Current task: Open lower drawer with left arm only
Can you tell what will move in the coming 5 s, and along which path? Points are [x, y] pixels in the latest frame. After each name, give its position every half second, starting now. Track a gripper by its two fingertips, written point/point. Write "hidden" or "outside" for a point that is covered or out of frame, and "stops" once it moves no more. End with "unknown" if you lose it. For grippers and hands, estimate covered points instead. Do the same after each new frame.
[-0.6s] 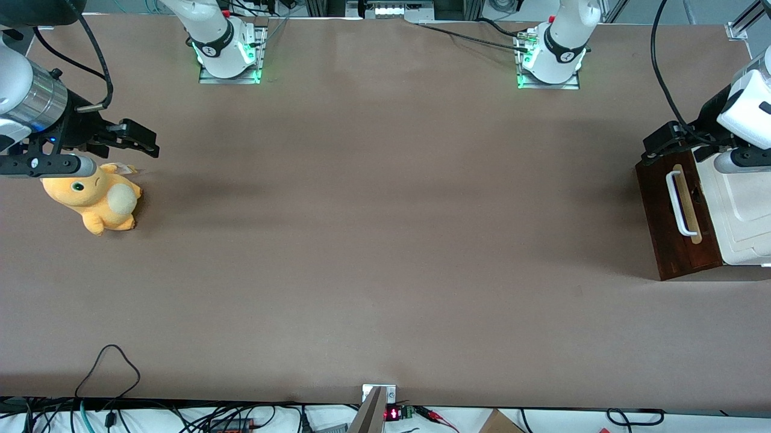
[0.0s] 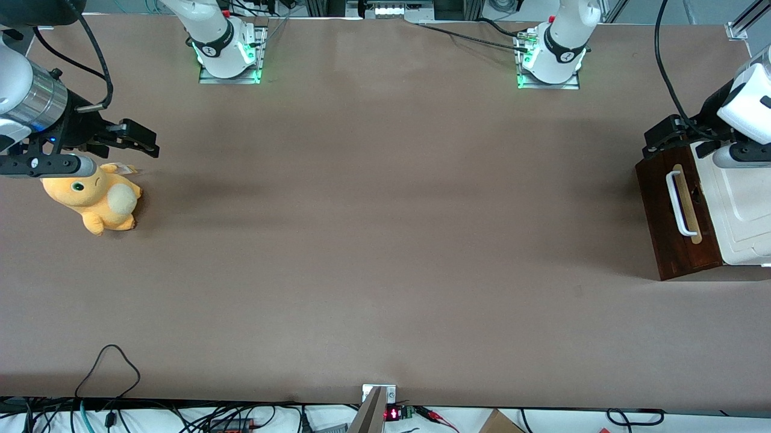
gripper: [645, 155]/[695, 154] [639, 153]/[690, 154] [612, 156]/[663, 141] [602, 165]/[641, 144] [601, 163]/[639, 146] [617, 175]/[649, 165] [653, 192]/[681, 186] [667, 201]/[695, 195] [674, 202]/[696, 198] [675, 203]/[692, 200] [678, 203]/[689, 201]

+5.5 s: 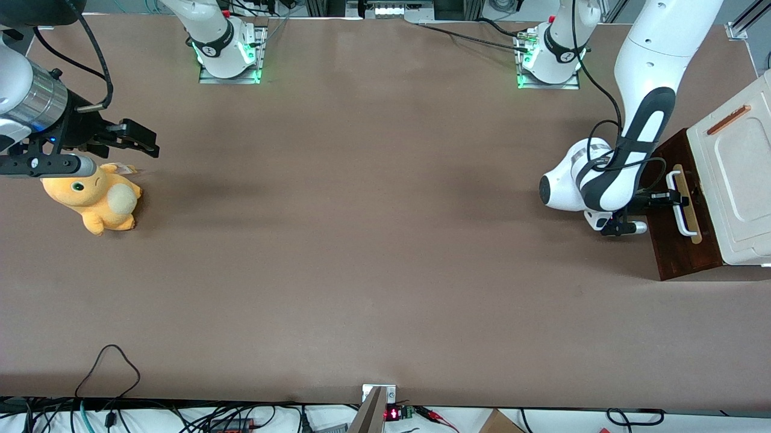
dark wooden drawer with white handle: [711, 202] [711, 202] [710, 202] [701, 203] [680, 204] [673, 205] stops
gripper: [680, 203]/[688, 201] [681, 203]/[689, 201] [683, 203]/[689, 201] [673, 205]/[679, 204] [647, 207]/[653, 206] [639, 208]/[645, 207] [619, 215]/[634, 212] [597, 208]/[628, 200] [584, 201]/[624, 190] [592, 174]/[643, 167] [619, 168]/[669, 166]

